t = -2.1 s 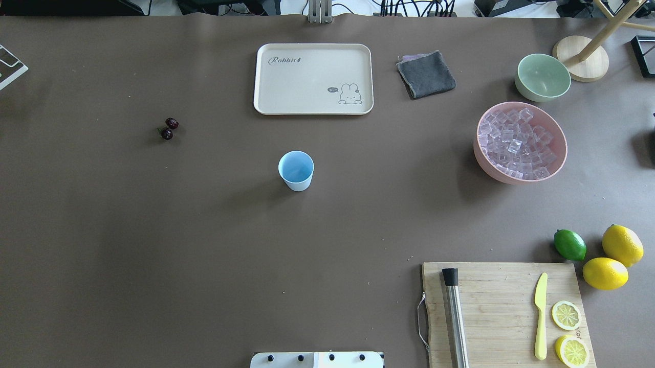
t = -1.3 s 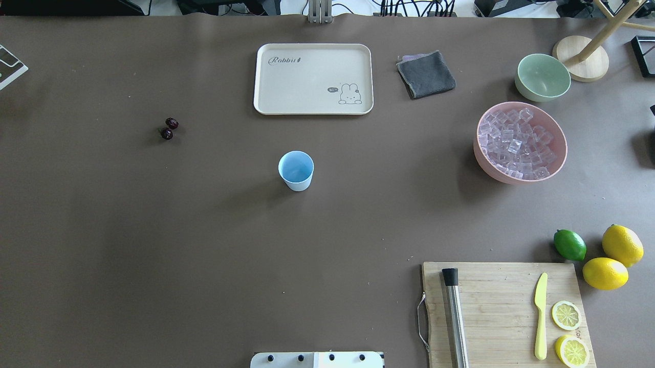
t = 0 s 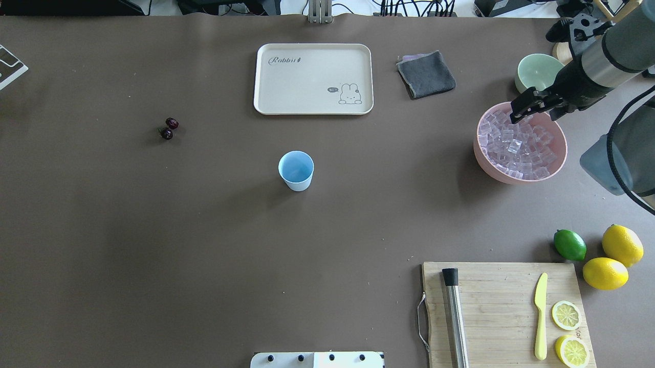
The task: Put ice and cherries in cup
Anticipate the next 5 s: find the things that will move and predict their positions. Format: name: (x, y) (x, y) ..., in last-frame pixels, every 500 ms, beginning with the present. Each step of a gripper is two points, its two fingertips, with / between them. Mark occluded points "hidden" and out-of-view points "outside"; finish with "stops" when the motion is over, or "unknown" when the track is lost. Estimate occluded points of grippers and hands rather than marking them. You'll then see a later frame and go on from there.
clear ice cube: (514, 146) (514, 146) (514, 146) (514, 146) (514, 146) (514, 146) (514, 146) (514, 146) (515, 144) (519, 139) (499, 137)
robot's right gripper: (512, 120)/(549, 117) (503, 134)/(539, 129) (499, 137)/(532, 131) (504, 142)/(537, 137) (502, 141)/(536, 136) (502, 143)/(535, 137) (502, 143)/(533, 138) (502, 144)/(531, 139) (505, 143)/(529, 139) (512, 138)/(523, 137) (515, 129)/(526, 129)

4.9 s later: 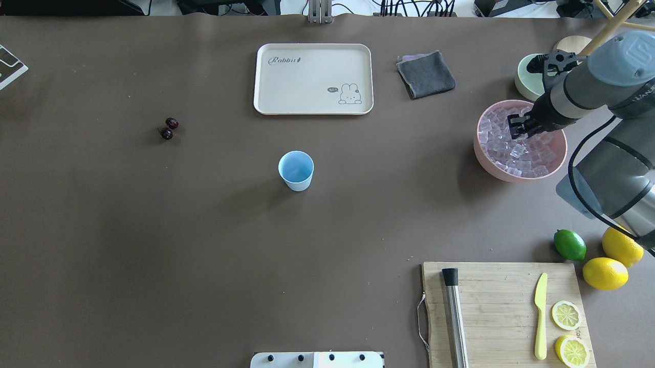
clear ice cube: (520, 136) (446, 141) (373, 147) (310, 151) hidden hidden hidden (295, 175) stops
robot's left gripper: outside outside outside outside outside outside outside outside (16, 73)/(49, 88) (55, 80)/(86, 95) (53, 79)/(85, 94)
robot's right gripper: (513, 134)/(524, 133) (498, 110)/(511, 110) (391, 121)/(404, 119) (296, 154)/(309, 152) (280, 158)/(292, 156) (286, 158)/(299, 156) (289, 161)/(301, 158) (276, 152)/(306, 148) (290, 131)/(330, 126) (371, 99)/(409, 93) (480, 115)/(513, 103)

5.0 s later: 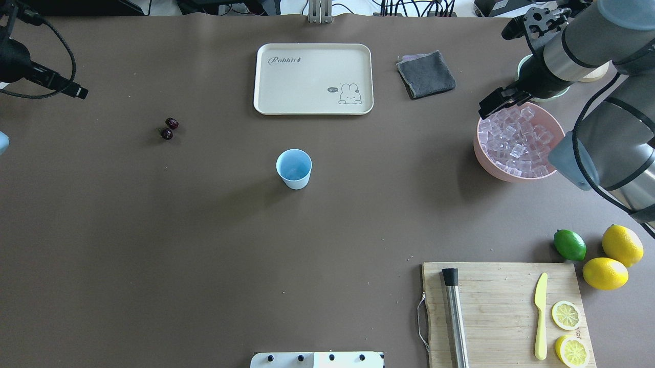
clear ice cube: (518, 151) (518, 151) (517, 153) (517, 154) (516, 150) (472, 144) (373, 139) hidden hidden hidden (294, 171)
robot's left gripper: (53, 79)/(85, 94) (52, 78)/(84, 94) (45, 81)/(78, 97) (41, 80)/(74, 96) stops
robot's right gripper: (480, 115)/(513, 103) (499, 146)/(528, 130) (503, 152)/(530, 137) (508, 156)/(533, 142) (511, 150)/(518, 146) (487, 135)/(495, 131) (373, 132)/(383, 129) (308, 152)/(318, 151) (296, 159)/(306, 157) (296, 159)/(306, 158) (283, 158)/(306, 155)

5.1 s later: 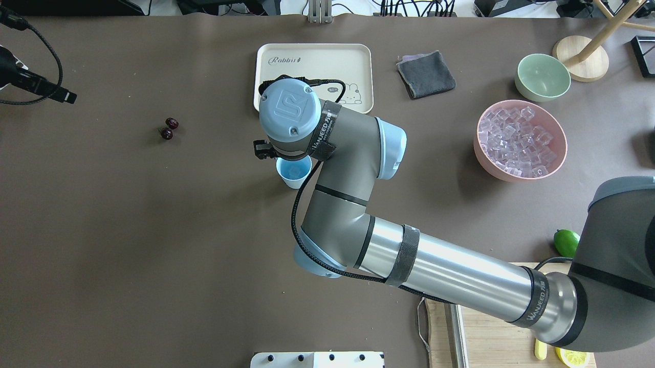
clear ice cube: (508, 133) (508, 133) (508, 133) (508, 133) (508, 133) (508, 135) (505, 138) (503, 139) (502, 137) (503, 132) (501, 119)
robot's right gripper: (279, 153)/(310, 148) (344, 115)/(383, 110) (462, 117)/(497, 106) (505, 118)/(539, 104) (506, 129)/(539, 116) (502, 140)/(533, 128) (497, 142)/(527, 130) (496, 139)/(514, 131) (496, 137)/(512, 130) (494, 133)/(511, 126) (501, 119)/(518, 112)

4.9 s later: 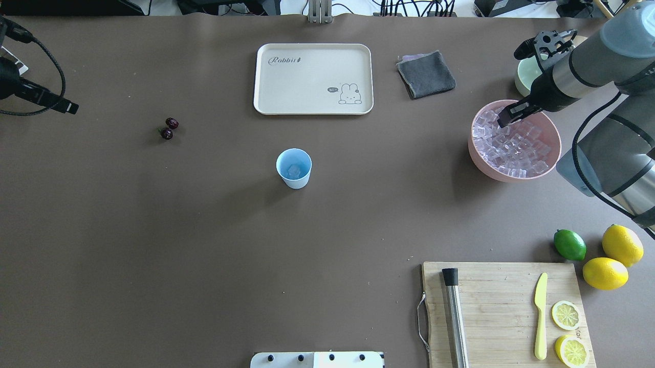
clear ice cube: (508, 125) (485, 106) (381, 97) (292, 118) (281, 140) hidden hidden hidden (290, 175) stops
robot's left gripper: (43, 94)/(75, 109) (45, 94)/(77, 110) (45, 95)/(77, 110) (47, 95)/(79, 110) (56, 97)/(87, 112) (58, 95)/(89, 111) (59, 94)/(90, 110) (61, 93)/(92, 108) (61, 93)/(92, 109) (88, 78)/(120, 93) (143, 85)/(174, 101)
robot's right gripper: (500, 123)/(517, 116) (480, 106)/(499, 101) (360, 100)/(382, 98) (277, 118)/(300, 117) (277, 141)/(299, 139) (282, 154)/(303, 152) (286, 158)/(307, 155) (286, 160)/(307, 157) (279, 158)/(312, 154) (275, 138)/(316, 135) (396, 84)/(435, 82)

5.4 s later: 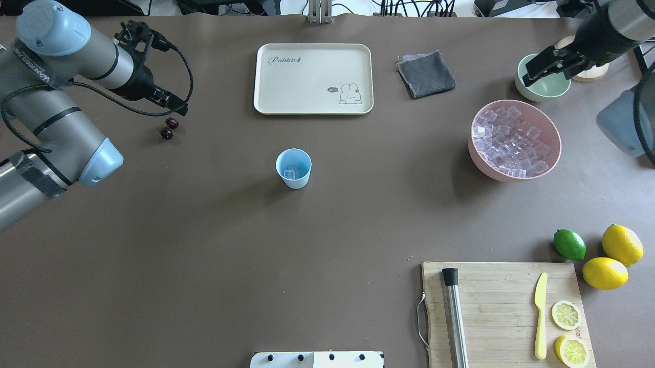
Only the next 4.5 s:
dark red cherry: (172, 123) (172, 123) (172, 123) (172, 123) (171, 124) (171, 124) (173, 122) (207, 125) (253, 131) (279, 134)
dark red cherry: (167, 134) (167, 134) (167, 134) (167, 134) (167, 134) (169, 134) (174, 135) (209, 139) (257, 145) (285, 149)
robot's left gripper: (154, 97)/(185, 112) (152, 104)/(182, 118) (147, 110)/(177, 125) (149, 114)/(179, 128) (157, 115)/(174, 123) (166, 124)/(173, 127) (169, 121)/(174, 123) (189, 108)/(195, 110) (261, 126)/(267, 127) (276, 132)/(282, 133)
robot's right gripper: (526, 83)/(564, 76) (597, 114)/(635, 103) (648, 132)/outside outside outside outside stops

